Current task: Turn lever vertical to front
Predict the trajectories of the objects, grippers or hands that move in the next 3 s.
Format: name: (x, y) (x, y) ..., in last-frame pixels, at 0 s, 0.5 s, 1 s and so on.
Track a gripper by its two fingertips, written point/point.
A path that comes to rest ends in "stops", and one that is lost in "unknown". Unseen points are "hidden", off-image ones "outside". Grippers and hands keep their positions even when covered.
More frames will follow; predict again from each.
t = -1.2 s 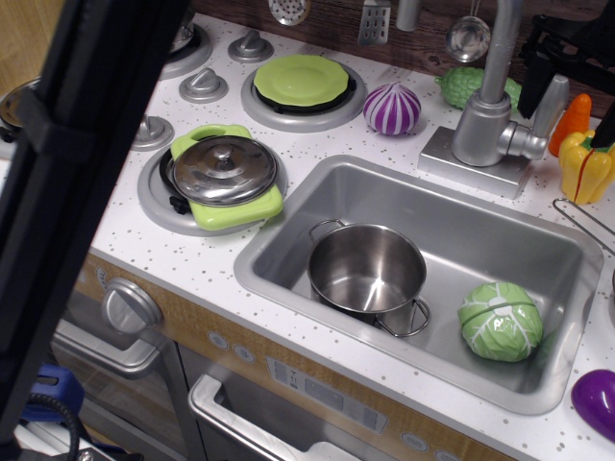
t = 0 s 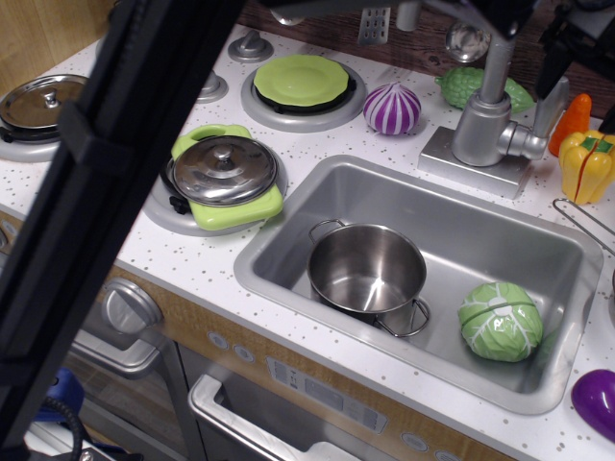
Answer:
silver faucet lever: (546, 117) (546, 117) (546, 117) (545, 119) (539, 135) (533, 153) (529, 161)
black gripper: (541, 96)/(604, 132) (535, 81)/(596, 118) (527, 78)/(579, 108) (534, 91)/(572, 110) (525, 122)/(560, 139) (513, 154)/(549, 169) (507, 169)/(546, 183)

